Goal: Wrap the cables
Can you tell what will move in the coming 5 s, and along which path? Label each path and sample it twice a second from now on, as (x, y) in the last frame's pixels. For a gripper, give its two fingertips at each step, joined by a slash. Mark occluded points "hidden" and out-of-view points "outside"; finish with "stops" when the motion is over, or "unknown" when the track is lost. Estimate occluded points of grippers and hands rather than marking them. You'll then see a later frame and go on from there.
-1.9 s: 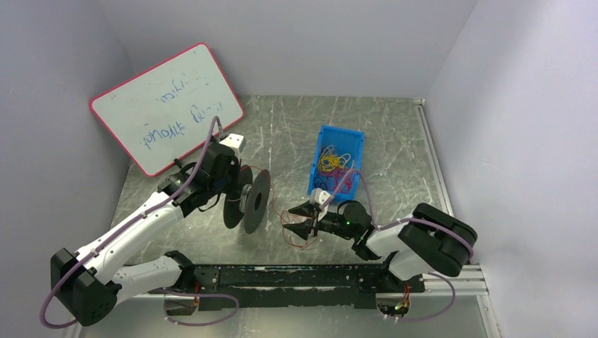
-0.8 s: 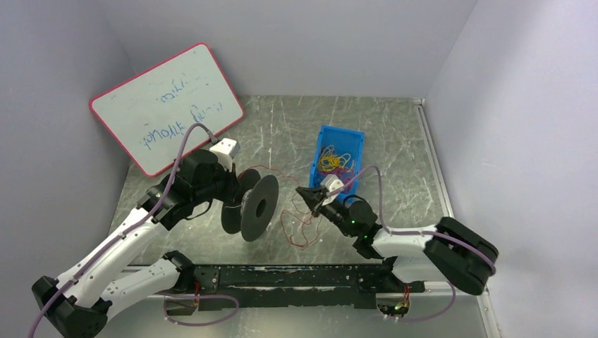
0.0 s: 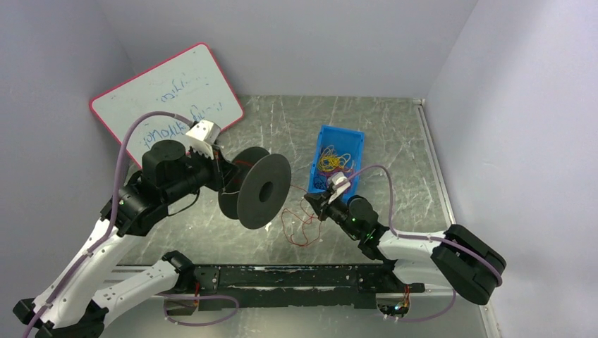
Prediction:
black cable spool: (254, 187) (258, 178) (263, 167) (262, 152) (260, 146) (258, 143) (255, 137) (244, 131) (234, 147) (237, 169) (250, 189)
thin red cable: (295, 215) (291, 214) (288, 217) (286, 217) (287, 216) (287, 216) (283, 216) (275, 217) (274, 218) (283, 217) (295, 202)
robot's left gripper: (237, 167)/(238, 167) (238, 158)/(239, 158) (243, 145)/(243, 146) (235, 130)/(236, 130) (232, 121)/(233, 121) (232, 121)/(233, 121) (233, 114)/(234, 114) (224, 107)/(225, 107) (222, 123)/(222, 123) (224, 148)/(225, 148) (247, 167)/(248, 168)
robot's right gripper: (306, 194)/(306, 194) (290, 209)/(291, 208) (276, 213)/(279, 206) (283, 211)/(290, 198) (295, 207)/(308, 193) (301, 211)/(309, 203) (298, 214)/(298, 214) (287, 238)/(287, 238) (275, 238)/(275, 238) (281, 205)/(281, 205) (296, 152)/(296, 152)

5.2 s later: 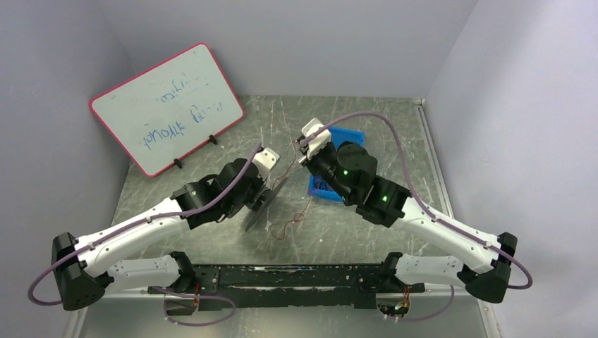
black cable spool: (257, 198) (264, 210) (268, 208) (269, 187) (263, 160) (252, 150) (253, 173) (258, 188) (259, 198) (261, 198) (261, 188)
thin red cable: (290, 195) (292, 191) (297, 202) (295, 200) (281, 210) (268, 211) (268, 213) (283, 210) (281, 193) (283, 189) (281, 187)
robot's left gripper: (255, 178)/(255, 178) (260, 190)/(261, 191) (257, 187)/(257, 188) (252, 165)/(252, 166) (243, 139)/(243, 139) (233, 134)/(234, 134) (238, 147)/(239, 147) (248, 165)/(249, 165) (253, 175)/(254, 175) (256, 179)/(257, 179) (242, 168)/(242, 168)
robot's right gripper: (300, 140)/(300, 140) (318, 140)/(318, 140) (319, 163)/(319, 163) (306, 188)/(306, 188) (282, 224)/(282, 224) (259, 236)/(259, 236) (252, 211)/(252, 211) (273, 174)/(273, 174) (292, 145)/(292, 145) (303, 143)/(303, 143) (304, 175)/(304, 175)

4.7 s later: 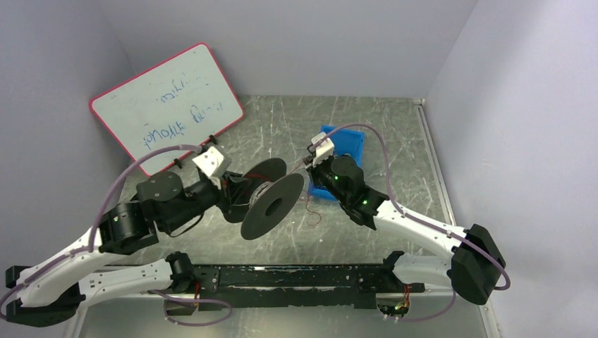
black cable spool: (263, 198) (259, 180) (255, 162) (255, 155) (262, 169) (267, 183) (265, 191) (268, 188) (269, 185) (258, 189) (251, 191)
thin red cable: (285, 188) (278, 186) (271, 184) (265, 185) (269, 191) (274, 197) (275, 192) (279, 186) (282, 181) (274, 184) (270, 188)
robot's left gripper: (249, 177)/(250, 178) (240, 161)/(240, 161) (232, 137)/(233, 137) (236, 134)/(237, 134) (243, 148)/(243, 148) (252, 160)/(253, 160) (258, 166)/(259, 167) (262, 168)/(263, 168) (254, 176)/(255, 176) (242, 178)/(243, 179) (234, 176)/(235, 177)
robot's right gripper: (305, 158)/(305, 158) (300, 188)/(300, 188) (280, 224)/(280, 224) (262, 237)/(262, 237) (259, 223)/(259, 223) (268, 199)/(268, 199) (285, 171)/(285, 171) (296, 155)/(296, 155) (306, 157)/(306, 157) (301, 163)/(301, 163) (298, 177)/(299, 177)

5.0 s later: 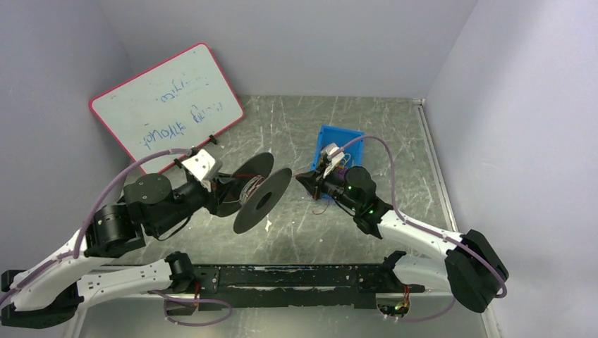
black cable spool: (251, 191) (243, 182) (240, 172) (240, 167) (248, 169) (250, 178) (254, 188) (262, 196) (262, 207) (264, 218) (267, 226)
thin red cable: (271, 189) (259, 179) (252, 173) (246, 173) (250, 177) (252, 184) (257, 190) (265, 195) (265, 205) (266, 217) (267, 222)
robot's left gripper: (235, 177)/(236, 177) (226, 163)/(226, 163) (215, 148)/(216, 148) (225, 137)/(226, 138) (235, 146)/(236, 147) (233, 149)/(234, 149) (242, 161)/(243, 161) (260, 173)/(261, 173) (262, 185)/(263, 185) (261, 199)/(261, 200) (259, 207)/(260, 207)
robot's right gripper: (297, 176)/(298, 176) (305, 190)/(306, 189) (296, 209)/(296, 209) (272, 232)/(272, 232) (251, 227)/(251, 227) (252, 223)/(252, 223) (269, 193)/(269, 193) (286, 172)/(286, 172) (293, 183)/(293, 183) (289, 199)/(289, 199) (289, 219)/(289, 219)

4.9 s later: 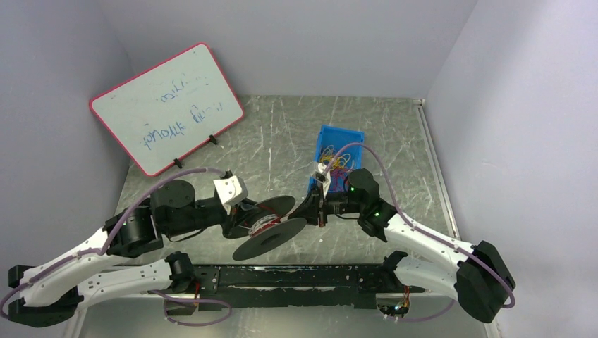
black cable spool: (266, 226) (269, 225) (277, 220) (279, 211) (275, 205) (268, 199) (264, 184) (258, 175) (250, 170) (250, 173) (265, 174)
thin red cable: (266, 223) (268, 218) (275, 212) (277, 206) (274, 204) (268, 199) (264, 185) (258, 176) (250, 171) (250, 175) (263, 177)
robot's left gripper: (259, 206)/(260, 207) (263, 199)/(263, 199) (269, 183)/(269, 184) (266, 174)/(266, 174) (261, 169)/(262, 169) (252, 168)/(252, 168) (243, 156)/(244, 156) (235, 156)/(235, 155) (226, 161)/(226, 161) (225, 170)/(225, 170) (241, 173)/(242, 173)
robot's right gripper: (289, 218)/(289, 218) (289, 222)/(289, 222) (289, 221)/(289, 221) (290, 215)/(290, 215) (293, 206)/(293, 206) (292, 205)/(292, 205) (279, 216)/(279, 216) (262, 207)/(262, 207) (251, 192)/(251, 192) (252, 189)/(252, 189) (229, 205)/(231, 204)

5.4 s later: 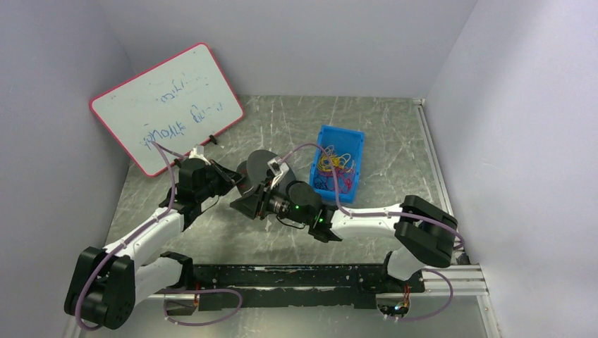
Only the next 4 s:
black cable spool: (266, 176) (268, 177) (273, 178) (279, 179) stops
thin red cable: (263, 178) (266, 179) (272, 179) (279, 181) stops
robot's left gripper: (242, 175)/(243, 175) (245, 175)/(245, 174) (246, 176)/(250, 172) (243, 179)/(250, 173) (232, 180)/(239, 174) (220, 172)/(237, 162) (206, 149)/(231, 142) (224, 141)/(251, 145) (248, 153)/(274, 169)
robot's right gripper: (231, 203)/(235, 201) (254, 201)/(262, 196) (277, 199)/(287, 194) (284, 198)/(295, 193) (289, 193)/(300, 189) (295, 188)/(309, 185) (309, 171)/(334, 171) (323, 161)/(352, 164) (330, 160)/(360, 161)

